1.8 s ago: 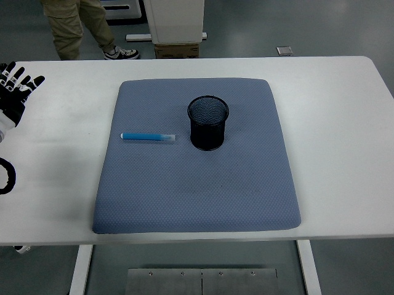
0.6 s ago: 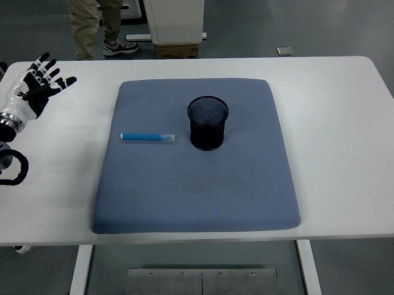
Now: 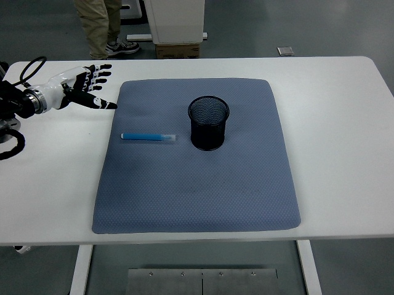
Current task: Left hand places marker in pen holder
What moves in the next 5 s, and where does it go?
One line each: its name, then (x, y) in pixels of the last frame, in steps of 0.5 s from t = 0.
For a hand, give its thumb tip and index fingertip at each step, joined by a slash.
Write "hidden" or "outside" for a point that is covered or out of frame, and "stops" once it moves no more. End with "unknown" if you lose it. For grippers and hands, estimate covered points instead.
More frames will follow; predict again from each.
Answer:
black and white robot hand: (117, 107)/(111, 66) (122, 105)/(126, 63) (130, 119)/(146, 77) (140, 142)/(168, 103) (147, 148)/(179, 111) (147, 157)/(182, 122) (142, 156)/(178, 123) (143, 158)/(181, 128) (138, 157)/(173, 132) (143, 152)/(168, 135) (147, 147)/(163, 138)

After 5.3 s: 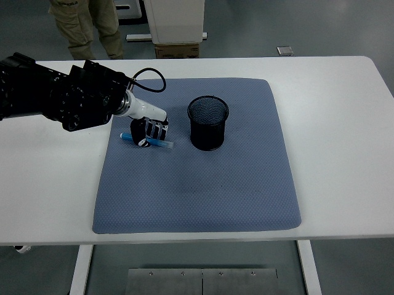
blue marker: (147, 141) (147, 141) (147, 141) (148, 139) (148, 136) (149, 139) (149, 139) (149, 132) (155, 114) (170, 91) (191, 79)
black and white robot hand: (148, 145)/(162, 140) (151, 145)/(164, 140) (151, 147)/(163, 143) (151, 146)/(162, 142) (153, 143)/(159, 145) (152, 144)/(163, 141) (151, 145)/(163, 142) (151, 138)/(163, 136) (158, 120)/(169, 117) (173, 99)/(184, 94) (194, 86)/(207, 80)

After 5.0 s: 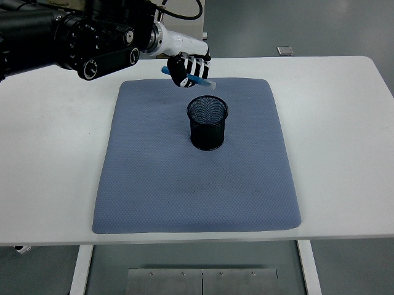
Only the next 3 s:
blue marker: (188, 77) (222, 92) (234, 96) (241, 102) (208, 121) stops
black and white robot hand: (191, 85)/(204, 79) (224, 98)/(237, 90) (237, 101)/(249, 91) (241, 105)/(256, 92) (237, 119)/(263, 67) (192, 81)/(203, 28) (135, 47)/(127, 7)

